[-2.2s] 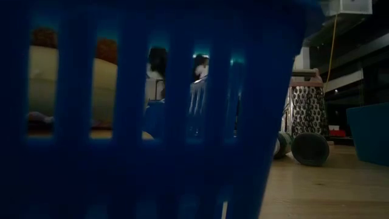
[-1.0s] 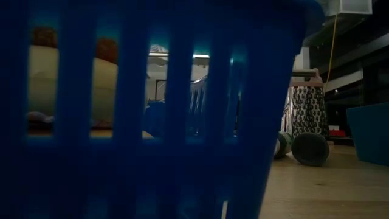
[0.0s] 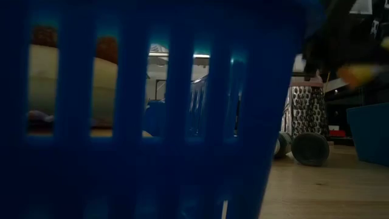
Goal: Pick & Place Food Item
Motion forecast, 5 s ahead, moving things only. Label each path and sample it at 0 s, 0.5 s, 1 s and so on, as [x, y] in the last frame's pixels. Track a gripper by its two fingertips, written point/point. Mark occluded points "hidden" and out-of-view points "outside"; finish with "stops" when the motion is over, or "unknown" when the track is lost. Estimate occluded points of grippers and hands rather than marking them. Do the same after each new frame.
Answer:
teal plastic bin: [377, 134] [384, 134] [385, 134] [382, 131] [374, 122] [365, 115] [357, 128] [349, 133] [342, 133] [337, 133] [337, 133]
yellow squeeze bottle: [367, 72] [382, 76] [388, 65] [388, 74] hidden hidden [368, 99] [355, 100] [332, 100] [318, 101] hidden
black robot gripper: [362, 76]/[374, 66] [374, 86]/[385, 74] [377, 87]/[388, 72] [370, 106]/[386, 92] [362, 113]/[379, 100] [348, 115]/[365, 104] [340, 111]/[354, 104] [327, 110]/[340, 106] [311, 112]/[324, 107] [298, 96]/[315, 92] [295, 70]/[316, 68]

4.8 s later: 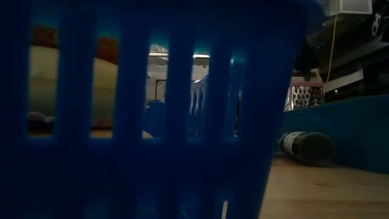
black robot gripper: [295, 70]/[316, 68] outside outside [158, 64]/[179, 59] [155, 106]/[176, 103] [155, 119]/[176, 116] [161, 113]/[176, 109] [247, 76]/[258, 67] [303, 67]/[313, 56] [305, 86]/[321, 79] [296, 78]/[317, 74]

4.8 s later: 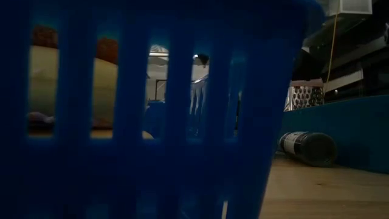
dark bottle with white label: [307, 148] [302, 148] [297, 148] stops
red squeeze bottle: hidden hidden hidden hidden hidden hidden hidden hidden [198, 78] hidden [316, 53]
black robot gripper: [298, 82]/[319, 78] [293, 72]/[314, 69] [289, 63]/[308, 59] [268, 59]/[287, 56] [191, 83]/[213, 78] [165, 106]/[189, 103] [171, 117]/[192, 114] [178, 108]/[194, 105] [191, 82]/[205, 74] outside [311, 53]/[324, 46]

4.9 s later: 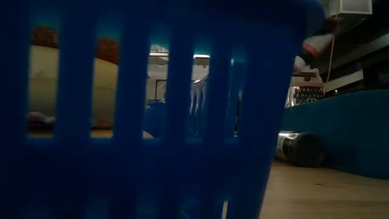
red squeeze bottle: [314, 47] [328, 79] hidden hidden hidden hidden hidden hidden hidden hidden hidden
black robot gripper: [307, 46]/[319, 40] [326, 80]/[343, 72] [320, 67]/[345, 58] [298, 40]/[325, 30] outside [193, 96]/[218, 91] [213, 116]/[240, 113] [234, 108]/[261, 103] [255, 100]/[283, 94] [259, 87]/[287, 81] [263, 74]/[291, 68]

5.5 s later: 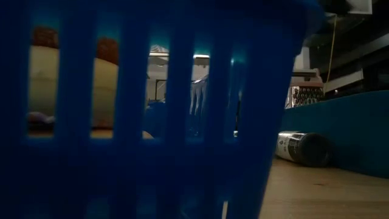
green squeeze bottle: hidden hidden hidden hidden hidden hidden [337, 18] [346, 39] [359, 93] [364, 119] [364, 119]
black robot gripper: [267, 61]/[295, 55] [259, 67]/[286, 61] [248, 99]/[275, 95] [244, 127]/[269, 124] [246, 140]/[268, 138] [267, 113]/[285, 110] [313, 46]/[329, 40] [340, 44]/[356, 33] [346, 62]/[369, 54] [301, 61]/[322, 52] [270, 100]/[295, 96]

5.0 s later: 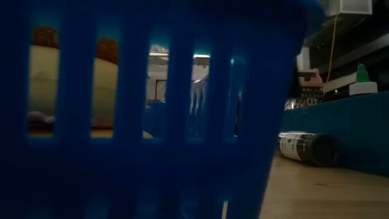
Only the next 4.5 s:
dark bottle with white label: [308, 148] [309, 148] [307, 147] [303, 147] [294, 147] hidden hidden [298, 60] [322, 59] hidden
green squeeze bottle: [364, 119] [369, 119] [370, 119] [373, 119] [373, 119] [373, 119] [373, 119] [373, 119] [374, 118] [377, 118]
black robot gripper: [270, 100]/[295, 96] [280, 151]/[295, 137] [279, 149]/[297, 137] [284, 151]/[299, 145] [282, 158]/[298, 152] [257, 122]/[274, 116] [244, 80]/[260, 74] [292, 57]/[308, 51] [321, 51]/[339, 45] [332, 30]/[360, 25]

